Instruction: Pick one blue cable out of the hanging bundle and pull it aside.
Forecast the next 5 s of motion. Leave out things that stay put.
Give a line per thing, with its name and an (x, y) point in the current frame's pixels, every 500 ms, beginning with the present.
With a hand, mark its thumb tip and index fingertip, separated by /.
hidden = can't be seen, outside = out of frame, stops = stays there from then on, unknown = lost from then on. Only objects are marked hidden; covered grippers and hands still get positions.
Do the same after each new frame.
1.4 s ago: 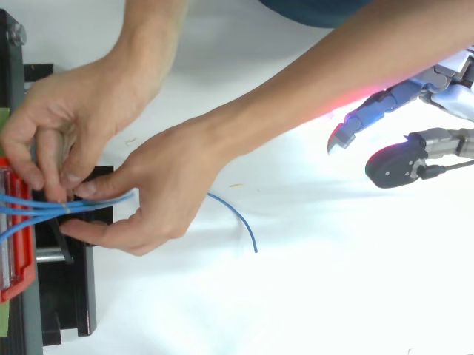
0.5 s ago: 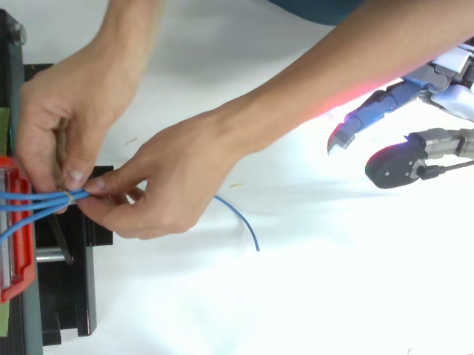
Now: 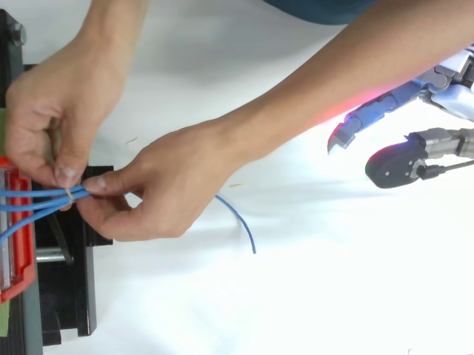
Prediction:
yellow twist tie: (70, 196) (72, 201) (74, 206) (75, 209) (74, 207) (74, 206) (76, 206) (76, 202) (76, 197) (76, 194) (77, 202)
human hand on the left: (65, 185)/(56, 186) (68, 190)/(59, 189) (71, 195)/(61, 192) (72, 197)/(63, 194) (79, 189)/(69, 193) (81, 189)/(70, 193) (76, 200)/(67, 195) (75, 197)/(48, 214) (74, 193)/(30, 233) (74, 191)/(16, 246) (80, 195)/(23, 236)
human hand on the right: (84, 185)/(78, 201) (86, 188)/(79, 206) (87, 191)/(79, 210) (87, 191)/(80, 212) (87, 191)/(80, 211) (89, 190)/(80, 210) (92, 189)/(81, 209) (92, 185)/(84, 206) (92, 181)/(86, 204) (93, 181)/(88, 204) (94, 194)/(89, 211)

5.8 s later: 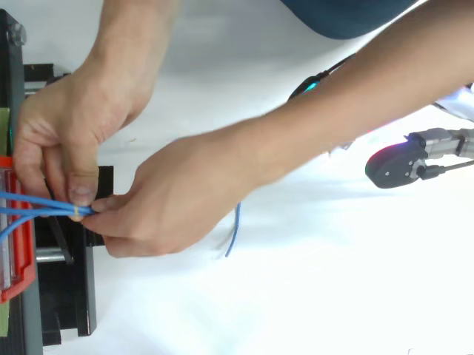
blue cable bundle: (90, 210) (91, 204) (92, 198) (93, 188) (93, 182) (93, 180) (93, 177) (93, 176) (93, 177) stops
yellow twist tie: (76, 211) (75, 204) (73, 198) (73, 184) (72, 174) (84, 171) (84, 170) (81, 170) (84, 171) (83, 170) (77, 172)
human hand on the left: (81, 203)/(43, 210) (77, 194)/(48, 203) (72, 185)/(53, 195) (72, 172)/(49, 185) (72, 165)/(53, 170) (82, 161)/(73, 164) (82, 160)/(80, 167) (76, 158)/(76, 168) (78, 154)/(79, 168) (74, 150)/(73, 166) (64, 155)/(52, 167)
human hand on the right: (93, 206)/(82, 221) (89, 199)/(69, 216) (86, 192)/(56, 211) (86, 175)/(79, 193) (84, 169)/(81, 189) (82, 169)/(81, 192) (82, 162)/(77, 183) (82, 162)/(80, 177) (82, 164)/(84, 176) (80, 164)/(83, 176) (71, 167)/(74, 178)

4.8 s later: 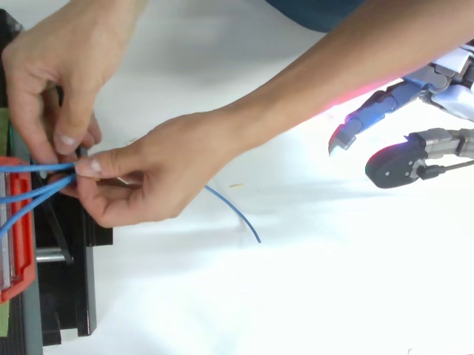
yellow twist tie: (81, 172) (70, 173) (86, 177) (74, 173) (71, 172) (71, 172) (73, 176) (73, 182) (73, 184) (73, 185) (76, 195)
human hand on the left: (64, 152)/(50, 166) (63, 159)/(53, 170) (59, 163)/(56, 173) (65, 158)/(59, 175) (69, 163)/(58, 174) (70, 163)/(57, 172) (68, 167)/(58, 174) (68, 175)/(57, 180) (70, 178)/(57, 182) (67, 180)/(53, 179) (70, 186)/(56, 180)
human hand on the right: (76, 167)/(79, 178) (63, 168)/(67, 178) (72, 164)/(80, 179) (71, 171)/(73, 179) (69, 172)/(71, 181) (76, 168)/(69, 191) (84, 164)/(65, 201) (81, 169)/(68, 189) (81, 173)/(70, 192) (81, 172)/(93, 223) (84, 168)/(86, 249)

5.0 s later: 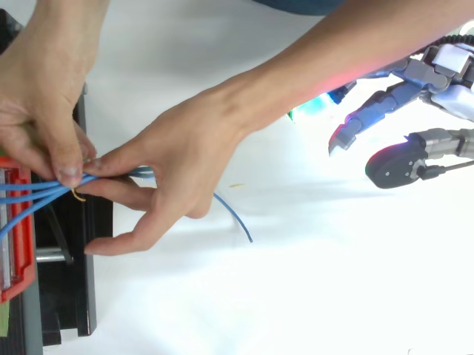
blue cable bundle: (93, 186) (93, 188) (93, 188) (93, 190) (93, 194) (93, 197) (93, 200) (93, 203) (93, 203) (93, 200) (93, 199)
yellow twist tie: (76, 195) (73, 189) (73, 186) (74, 190) (73, 194) (72, 199) (71, 201) (71, 204) stops
human hand on the left: (70, 186)/(56, 180) (71, 185)/(58, 180) (71, 176)/(61, 183) (73, 182)/(52, 192) (73, 188)/(55, 193) (74, 193)/(58, 194) (72, 193)/(59, 196) (82, 179)/(72, 201) (89, 177)/(62, 199) (87, 179)/(64, 200) (90, 202)/(67, 197)
human hand on the right: (84, 168)/(86, 249) (85, 172)/(73, 194) (82, 173)/(67, 199) (86, 176)/(72, 201) (88, 183)/(72, 217) (90, 191)/(72, 233) (78, 197)/(66, 224) (74, 200)/(63, 215) (69, 193)/(63, 216) (82, 190)/(68, 226) (75, 214)/(43, 270)

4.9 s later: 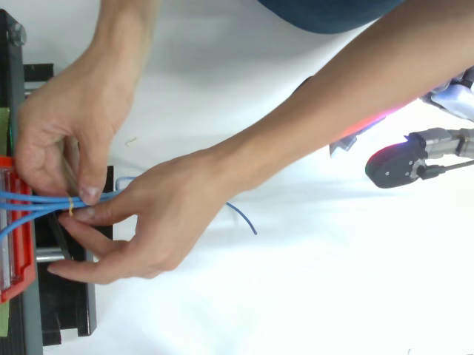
yellow twist tie: (70, 206) (71, 204) (69, 208) (71, 199) (71, 196) (71, 197) (73, 205) (75, 204) stops
human hand on the left: (90, 203)/(67, 197) (91, 198)/(68, 196) (92, 194)/(64, 196) (85, 192)/(67, 192) (72, 188)/(62, 191) (69, 190)/(53, 192) (71, 193)/(54, 195) (71, 190)/(54, 194) (69, 192)/(54, 194) (71, 196)/(55, 192) (64, 202)/(49, 199)
human hand on the right: (76, 214)/(50, 268) (74, 213)/(19, 278) (70, 217)/(8, 269) (77, 207)/(39, 235) (77, 202)/(50, 214) (76, 202)/(51, 213) (100, 233)/(72, 256) (91, 194)/(83, 215) (87, 176)/(82, 200) (91, 179)/(86, 200) (96, 183)/(88, 202)

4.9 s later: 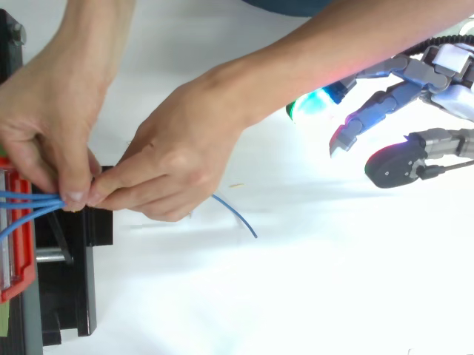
human hand on the left: (74, 206)/(54, 192) (24, 183)/(30, 226) (45, 190)/(29, 228) (71, 204)/(40, 213) (71, 200)/(44, 202) (79, 165)/(55, 168) outside outside outside outside outside
human hand on the right: (96, 182)/(88, 202) (96, 185)/(88, 203) (95, 191)/(88, 210) (100, 191)/(95, 228) (139, 116)/(127, 153) outside outside outside outside outside outside

